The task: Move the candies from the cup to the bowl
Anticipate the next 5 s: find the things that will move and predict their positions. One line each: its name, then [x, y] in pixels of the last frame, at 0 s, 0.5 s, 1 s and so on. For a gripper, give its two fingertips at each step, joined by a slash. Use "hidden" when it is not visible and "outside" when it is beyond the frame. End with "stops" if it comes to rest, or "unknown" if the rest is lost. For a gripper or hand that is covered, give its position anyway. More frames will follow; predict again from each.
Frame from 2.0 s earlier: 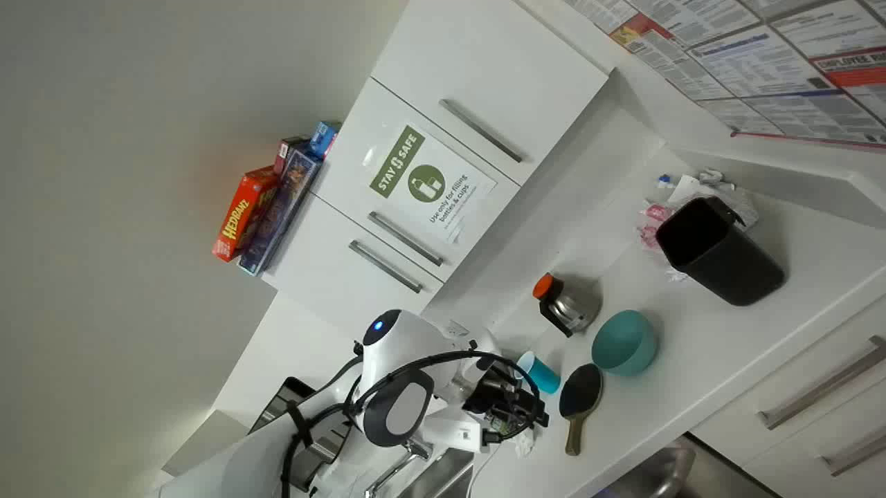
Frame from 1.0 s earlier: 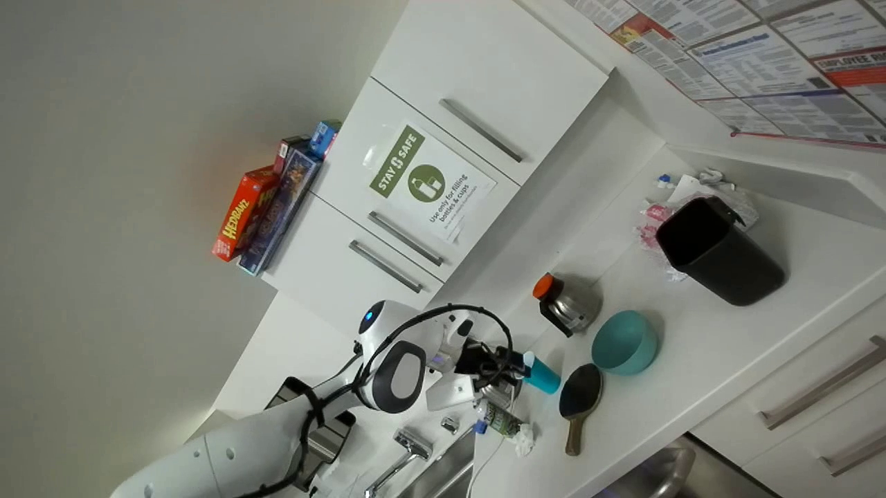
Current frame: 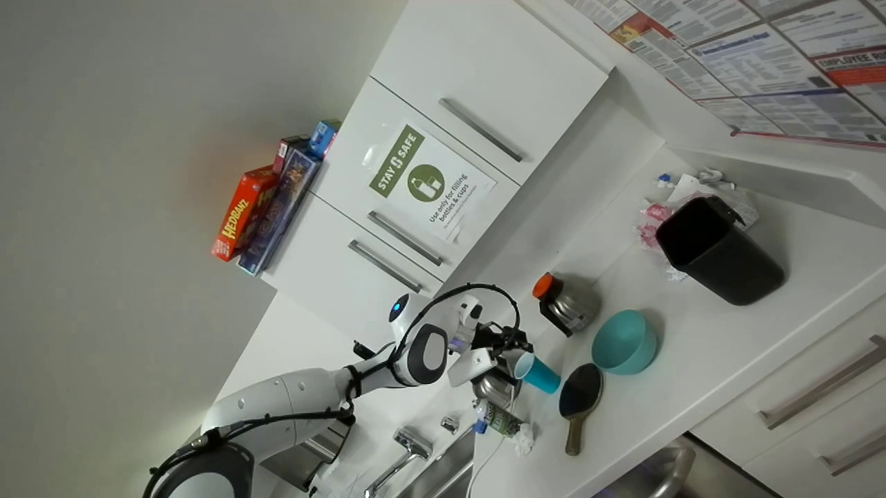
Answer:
blue plastic cup: [539, 373] [539, 373] [539, 373] [539, 373] [539, 373] [537, 373] [531, 371] [525, 369] [527, 362] [549, 340] [576, 319]
gripper: [531, 349]/[507, 363] [522, 344]/[499, 359] [536, 344]/[516, 359] [544, 350]/[525, 367] [547, 350]/[527, 366] [548, 358]/[536, 367] [540, 361]/[539, 362] [532, 357]/[532, 358] [525, 350]/[525, 350] [549, 322]/[548, 323] [574, 298]/[574, 299]

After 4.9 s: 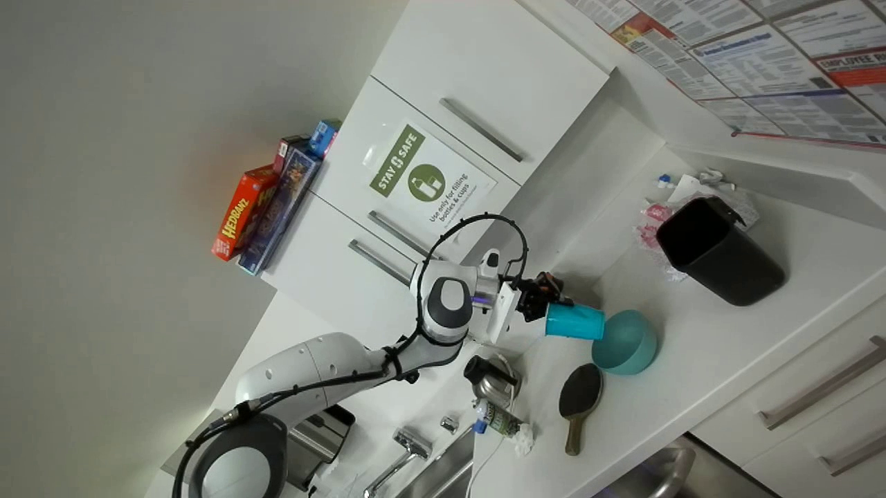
blue plastic cup: [574, 321] [581, 315] [592, 308] [595, 288] [596, 279] [598, 280] [600, 288] [602, 298] [605, 303] stops
gripper: [571, 303]/[570, 304] [575, 297]/[575, 297] [585, 292]/[585, 293] [582, 273]/[582, 273] [582, 269]/[583, 269] [584, 269]/[584, 270] [583, 278]/[583, 278] [589, 291]/[590, 292] [591, 297]/[592, 297] stops

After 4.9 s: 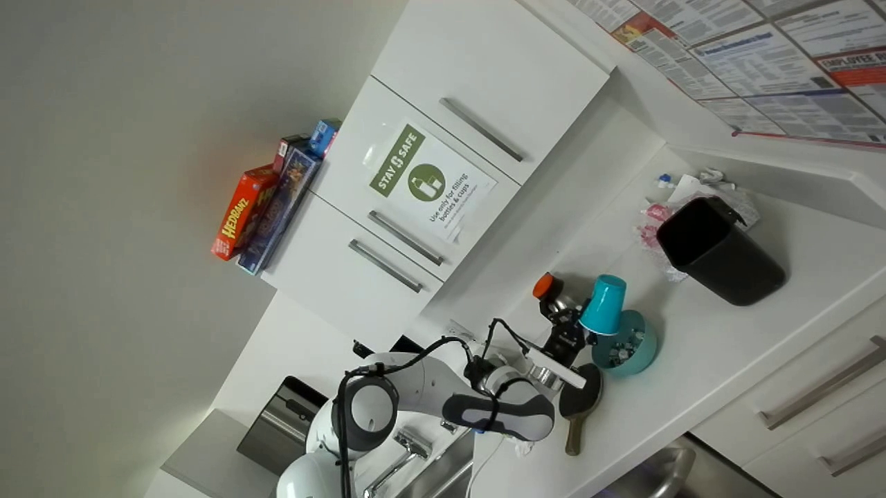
blue plastic cup: [604, 306] [602, 301] [601, 296] [594, 295] [572, 303] [550, 316] [529, 333] [519, 345] [514, 360] [520, 377] [521, 386]
gripper: [590, 301]/[590, 301] [588, 301]/[589, 302] [584, 295]/[585, 296] [581, 285]/[581, 286] [556, 294]/[557, 295] [537, 309]/[537, 310] [520, 325]/[520, 326] [508, 336]/[508, 337] [509, 350]/[508, 350] [515, 367]/[514, 367] [521, 375]/[520, 376]

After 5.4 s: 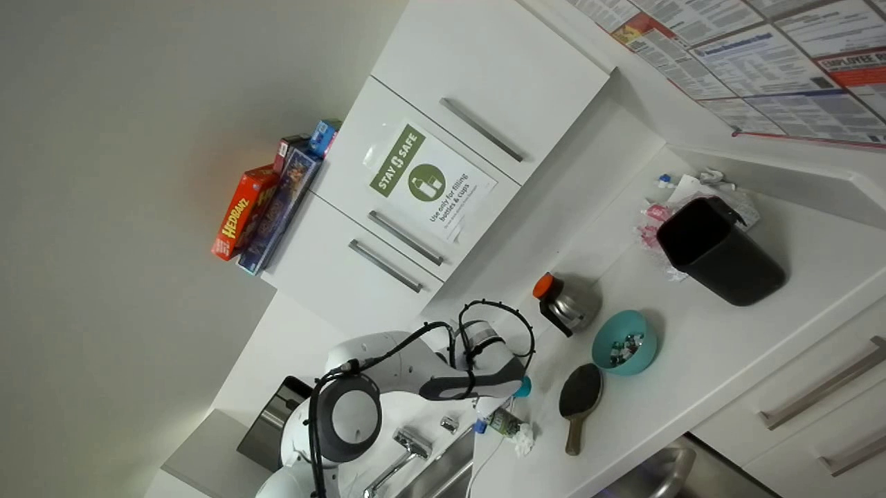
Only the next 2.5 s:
blue plastic cup: [509, 383] [519, 388] [528, 392] stops
gripper: [508, 372]/[507, 372] [523, 383]/[523, 383] [533, 388]/[532, 389] [533, 386]/[532, 387] [531, 384]/[517, 394] [522, 369]/[503, 387]

